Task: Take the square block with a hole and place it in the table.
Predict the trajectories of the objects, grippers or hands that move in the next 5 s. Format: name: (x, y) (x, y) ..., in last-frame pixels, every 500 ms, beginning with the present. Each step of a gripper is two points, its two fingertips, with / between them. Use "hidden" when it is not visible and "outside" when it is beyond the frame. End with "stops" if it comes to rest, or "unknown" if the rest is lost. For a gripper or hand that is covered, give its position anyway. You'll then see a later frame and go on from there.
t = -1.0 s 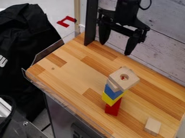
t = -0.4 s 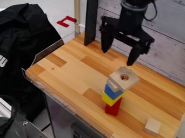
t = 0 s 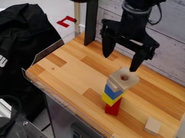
square wooden block with a hole: (124, 79) (124, 79) (124, 79) (124, 79) (124, 79) (124, 79) (124, 79) (123, 79) (123, 77) (124, 65) (120, 41)
black robot gripper: (106, 57)/(132, 71) (108, 61)/(133, 76) (108, 65)/(133, 81) (109, 70)/(133, 85) (111, 74)/(134, 90) (110, 74)/(133, 89) (110, 74)/(133, 89) (110, 76)/(131, 89) (111, 75)/(131, 88) (111, 63)/(133, 75) (106, 41)/(130, 49)

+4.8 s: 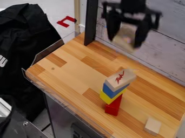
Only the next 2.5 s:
square wooden block with a hole: (126, 39) (111, 43) (97, 46) (86, 51) (88, 61) (90, 64)
black robot gripper: (112, 40)/(136, 48) (99, 44)/(121, 50) (86, 47)/(106, 52) (76, 52)/(94, 56) (79, 62)/(95, 66) (81, 66)/(97, 70)

